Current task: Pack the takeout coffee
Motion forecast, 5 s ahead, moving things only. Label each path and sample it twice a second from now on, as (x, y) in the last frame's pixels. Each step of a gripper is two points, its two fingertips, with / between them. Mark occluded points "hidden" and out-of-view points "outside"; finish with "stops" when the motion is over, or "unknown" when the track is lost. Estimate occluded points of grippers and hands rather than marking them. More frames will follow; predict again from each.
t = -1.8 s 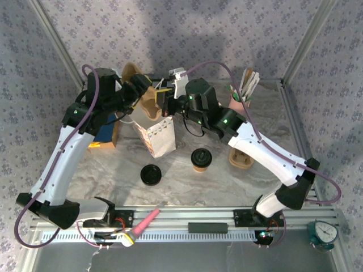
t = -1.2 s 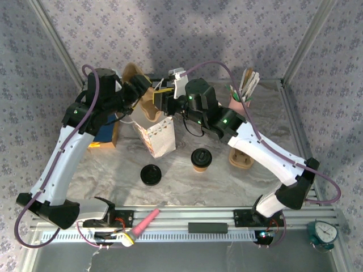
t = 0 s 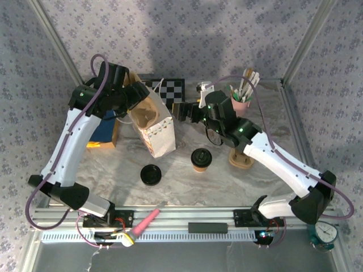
brown pulp cup carrier: (141, 101) (141, 102) (141, 104) (141, 105) (141, 107) (141, 108) (142, 110) (140, 108) (139, 113) (142, 126) (147, 133)
white paper bag: (151, 124) (151, 124) (150, 124) (148, 124) (146, 124) (146, 124) (146, 124) (144, 123) (143, 123) stops
robot's left gripper: (131, 106)/(145, 94) (130, 105)/(144, 93) (131, 105)/(145, 94) (125, 109)/(141, 99) (128, 108)/(144, 100) (130, 110)/(147, 103) (131, 111)/(148, 105) (127, 106)/(143, 99) (128, 114)/(144, 109) (127, 122)/(144, 117) (127, 111)/(146, 103)
robot's right gripper: (176, 105)/(197, 102) (177, 111)/(196, 108) (175, 120)/(191, 116) (168, 125)/(185, 120) (168, 126)/(184, 121) (168, 126)/(184, 122) (169, 128)/(185, 124) stops

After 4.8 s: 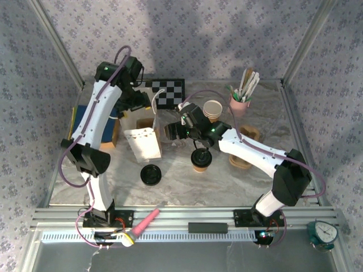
robot's left gripper: (128, 116)/(145, 109) (128, 112)/(147, 104) (128, 112)/(148, 104) (128, 112)/(149, 104) (127, 109)/(149, 101) (126, 106)/(149, 97) (122, 103)/(146, 95) (142, 103)/(166, 101) (166, 114)/(188, 115) (184, 131)/(205, 134) (191, 147)/(210, 152)
robot's right gripper: (168, 129)/(185, 125) (170, 128)/(189, 123) (170, 126)/(191, 122) (171, 126)/(191, 121) (171, 125)/(191, 121) (173, 124)/(194, 120) (179, 119)/(201, 116) (205, 114)/(228, 115) (220, 132)/(243, 136) (229, 147)/(252, 152) (235, 150)/(257, 156)

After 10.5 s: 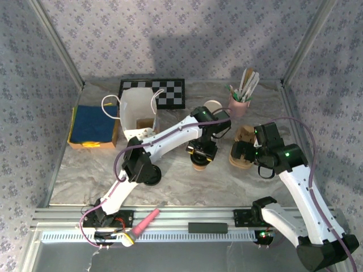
coffee cup with black lid: (200, 158) (199, 143) (188, 128) (177, 113) (159, 99) (159, 110) (140, 116) (137, 112) (138, 118) (140, 123) (141, 126)
robot's left gripper: (194, 154)/(207, 159) (191, 138)/(205, 142) (179, 120)/(194, 122) (168, 111)/(183, 111) (147, 100)/(162, 99) (146, 110)/(161, 109) (126, 117)/(142, 115) (126, 114)/(141, 112) (127, 119)/(141, 118) (132, 123)/(146, 122) (134, 130)/(147, 129)
robot's right gripper: (236, 151)/(258, 158) (231, 146)/(252, 152) (224, 142)/(245, 145) (223, 140)/(245, 144) (223, 140)/(244, 144) (221, 140)/(242, 143) (217, 141)/(239, 143) (217, 140)/(239, 142) (217, 139)/(239, 142) (219, 140)/(241, 143) (220, 140)/(241, 144)

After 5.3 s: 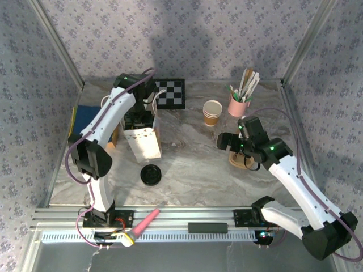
robot's left gripper: (134, 132)/(148, 131) (134, 137)/(147, 137) (135, 141)/(148, 141) (135, 142)/(148, 141) (136, 142)/(148, 141) (137, 142)/(150, 142) (139, 142)/(151, 142) (140, 141)/(153, 141) (142, 139)/(155, 139) (143, 138)/(156, 137) (144, 135)/(157, 135)
robot's right gripper: (221, 141)/(242, 145) (218, 142)/(239, 145) (210, 144)/(231, 146) stops

